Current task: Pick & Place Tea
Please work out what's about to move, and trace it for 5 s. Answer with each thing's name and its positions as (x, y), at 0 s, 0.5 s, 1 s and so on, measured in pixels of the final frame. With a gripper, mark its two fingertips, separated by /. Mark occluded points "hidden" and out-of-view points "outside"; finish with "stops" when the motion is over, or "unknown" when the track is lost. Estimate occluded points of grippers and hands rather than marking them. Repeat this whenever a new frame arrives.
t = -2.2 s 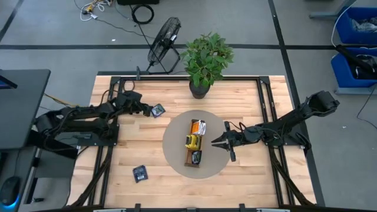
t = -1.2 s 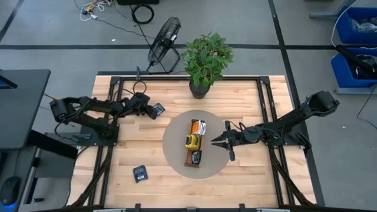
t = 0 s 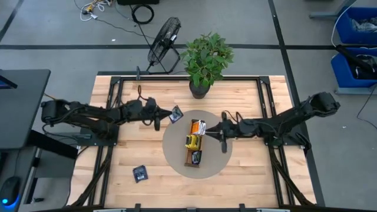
dark blue tea packet: (176, 114) (179, 119) (182, 123) (184, 126) (186, 128) (188, 131) (190, 136) (192, 140) (194, 149) (196, 156) (196, 158)
robot's left gripper: (172, 113)/(172, 113) (175, 119)/(175, 119) (177, 123)/(177, 123) (182, 124)/(182, 125) (182, 124)/(182, 124) (182, 125)/(182, 125) (181, 126)/(181, 128) (174, 125)/(174, 128) (171, 124)/(171, 127) stops
robot's right gripper: (205, 134)/(206, 131) (200, 127)/(200, 121) (193, 127)/(194, 121) (191, 126)/(192, 121) (191, 128)/(191, 123) (190, 127)/(190, 126) (193, 129)/(193, 129) (196, 139)/(196, 139) (197, 149)/(197, 149) (199, 154)/(199, 154) (199, 156)/(199, 156)

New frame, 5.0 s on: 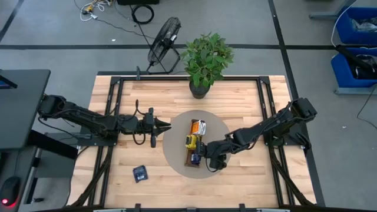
dark blue tea packet: (140, 174) (140, 174) (140, 174) (140, 174) (140, 174) (140, 174) (140, 174) (143, 174) (147, 174) (148, 167) (148, 160)
robot's left gripper: (171, 125)/(171, 127) (171, 125)/(171, 127) (170, 136)/(169, 139) (164, 145)/(164, 148) (151, 159)/(151, 161) (144, 167)/(144, 169) (141, 164)/(141, 168) (139, 168)/(140, 174) (144, 164)/(144, 167) (144, 158)/(145, 160) (148, 150)/(148, 154)
robot's right gripper: (199, 156)/(199, 156) (199, 157)/(197, 156) (193, 156)/(191, 152) (199, 165)/(197, 161) (212, 153)/(211, 151) (212, 152)/(211, 149) (212, 151)/(211, 148) (211, 149)/(210, 146) stops

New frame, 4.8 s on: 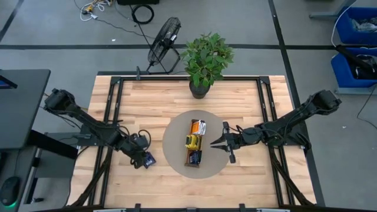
dark blue tea packet: (148, 160) (148, 160) (148, 159) (150, 158) (152, 156) (163, 145) (175, 131) (178, 127) (178, 127) (179, 127) (181, 129)
robot's left gripper: (145, 153)/(146, 156) (146, 150)/(148, 156) (145, 151)/(146, 155) (147, 151)/(147, 153) (150, 153)/(150, 153) (164, 141)/(164, 141) (175, 126)/(175, 126) (178, 122)/(179, 123) (179, 122)/(179, 122) (180, 122)/(180, 124) (177, 126)/(178, 134)
robot's right gripper: (211, 147)/(210, 144) (211, 147)/(211, 145) (211, 147)/(211, 145) (211, 147)/(211, 145) (211, 147)/(210, 144) (208, 141)/(208, 139) (201, 140)/(201, 132) (185, 133)/(187, 124) (182, 131)/(184, 124) (184, 128)/(184, 127) (188, 131)/(188, 131)

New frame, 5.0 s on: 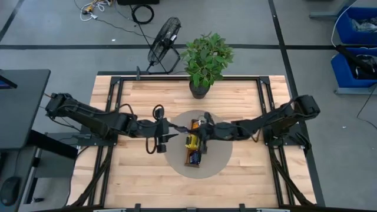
dark blue tea packet: (181, 129) (187, 134) (186, 132) (185, 133) (184, 133) (182, 138) (184, 143) (189, 149) (191, 154) (193, 156) (193, 157)
robot's left gripper: (177, 126)/(178, 134) (179, 129)/(180, 136) (181, 128)/(181, 135) (181, 128)/(181, 134) (181, 132)/(181, 132) (177, 136)/(177, 136) (179, 143)/(179, 143) (185, 148)/(185, 148) (187, 153)/(187, 153) (187, 155)/(187, 155) (192, 159)/(194, 161)
robot's right gripper: (188, 131)/(188, 131) (193, 135)/(193, 135) (193, 134)/(193, 134) (191, 134)/(191, 134) (191, 135)/(191, 134) (194, 138)/(194, 135) (211, 132)/(211, 129) (217, 131)/(217, 127) stops

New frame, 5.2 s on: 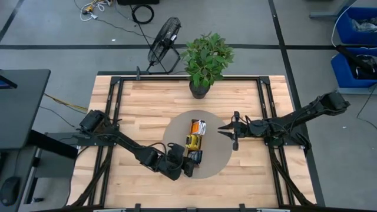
robot's left gripper: (192, 159)/(195, 161) (196, 153)/(199, 158) (208, 170)/(206, 176) (194, 150)/(193, 155) (166, 138)/(164, 143) (158, 132)/(157, 137) (158, 130)/(157, 135) (154, 128)/(153, 132) (150, 126)/(149, 131) (144, 124)/(144, 129) (145, 129)/(145, 132)
robot's right gripper: (218, 132)/(218, 129) (218, 141)/(218, 138) (223, 150)/(222, 146) (223, 146)/(222, 142) (222, 139)/(222, 135) (224, 135)/(224, 132) (226, 130)/(226, 127) (232, 128)/(232, 125) (235, 126)/(234, 122) stops

